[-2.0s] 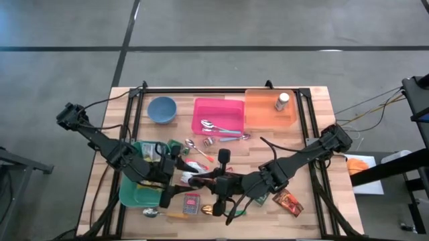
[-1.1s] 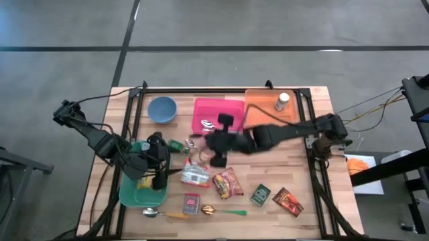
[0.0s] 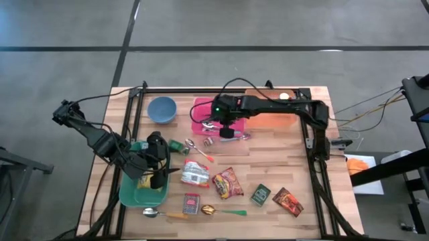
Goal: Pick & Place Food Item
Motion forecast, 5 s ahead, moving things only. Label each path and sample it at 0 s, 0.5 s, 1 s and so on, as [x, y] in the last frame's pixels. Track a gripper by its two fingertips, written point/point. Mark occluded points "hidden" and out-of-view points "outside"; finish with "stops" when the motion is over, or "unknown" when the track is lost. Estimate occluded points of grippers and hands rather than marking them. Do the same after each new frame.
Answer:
robot's right gripper: [221, 120]/[221, 120] [220, 125]/[220, 125] [220, 127]/[220, 127] [222, 128]/[222, 128] [222, 130]/[223, 124] [221, 125]/[222, 118] [234, 144]/[236, 135] [258, 177]/[262, 169] [262, 193]/[264, 184] [260, 202]/[255, 193] [255, 203]/[251, 195]

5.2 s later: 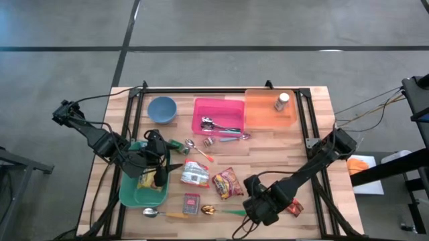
robot's right gripper: [254, 205]/[250, 196] [252, 209]/[251, 199] [241, 200]/[248, 197] [238, 199]/[246, 199] [238, 201]/[245, 198] [243, 191]/[251, 192] [256, 186]/[264, 190] [257, 184]/[271, 193] stops

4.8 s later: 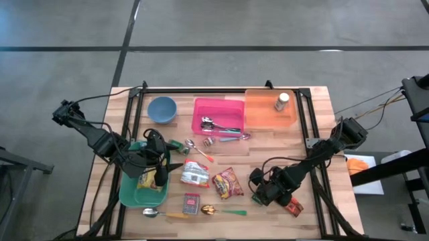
robot's right gripper: [256, 184]/[269, 195] [255, 184]/[268, 194] [256, 187]/[269, 197] [258, 189]/[267, 196] [256, 186]/[265, 192] [249, 168]/[257, 166] [250, 146]/[259, 140] [258, 115]/[268, 113] [255, 106]/[266, 106] [254, 110]/[264, 110] [253, 112]/[262, 112]

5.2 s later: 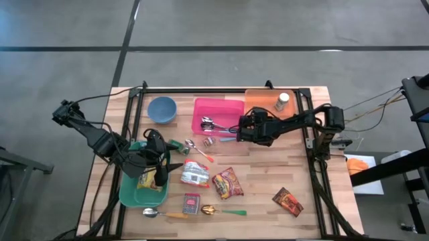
robot's left gripper: [179, 148]/[183, 164] [179, 148]/[183, 164] [179, 148]/[183, 164] [179, 148]/[183, 164] [179, 148]/[183, 164] [179, 148]/[183, 164] [179, 148]/[183, 164] [179, 146]/[183, 163] [179, 140]/[184, 158] stops
robot's right gripper: [253, 112]/[263, 112] [253, 113]/[262, 113] [251, 114]/[264, 114] [249, 114]/[264, 115] [248, 116]/[263, 114] [244, 122]/[259, 116] [254, 165]/[266, 155] [262, 188]/[274, 177] [237, 201]/[248, 187] [236, 204]/[239, 187] [235, 201]/[237, 187]

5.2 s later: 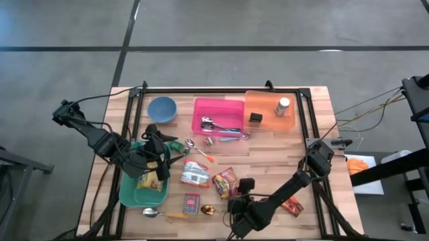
maroon and yellow snack bag: [228, 183] [229, 183] [229, 183] [224, 192] [217, 191] [210, 175] [207, 168] [206, 167] [206, 166] stops
robot's left gripper: [179, 138]/[184, 156] [179, 138]/[184, 156] [179, 138]/[184, 156] [179, 141]/[184, 158] [193, 150]/[195, 168] [196, 157]/[196, 176] [201, 166]/[200, 184] [206, 166]/[206, 183] [205, 166]/[205, 176] [205, 168]/[205, 169] [204, 167]/[204, 167]
robot's right gripper: [236, 197]/[237, 187] [238, 192]/[238, 190] [237, 192]/[237, 192] [232, 201]/[232, 201] [225, 191]/[225, 191] [217, 171]/[217, 171] [214, 164]/[215, 164] [214, 164]/[214, 163] [210, 164]/[210, 164] [210, 166]/[210, 165] [211, 175]/[212, 171]

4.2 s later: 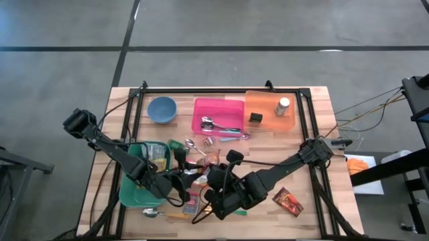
maroon and yellow snack bag: [206, 166] [204, 165] [202, 165] [195, 170] [170, 178] [153, 178] [152, 177] [152, 178] [153, 181] stops
robot's left gripper: [204, 166]/[205, 172] [205, 168]/[205, 168] [204, 165]/[204, 165] [194, 163]/[194, 163] [169, 172]/[169, 172] [152, 172]/[152, 172] [146, 171]/[146, 171] [145, 169]/[146, 170] [146, 173]/[150, 181] [145, 172]/[150, 182] [145, 174]/[151, 185]
robot's right gripper: [210, 165]/[210, 164] [210, 168]/[211, 167] [210, 177]/[213, 168] [227, 171]/[232, 158] [231, 171]/[235, 159] [236, 169]/[241, 158] stops

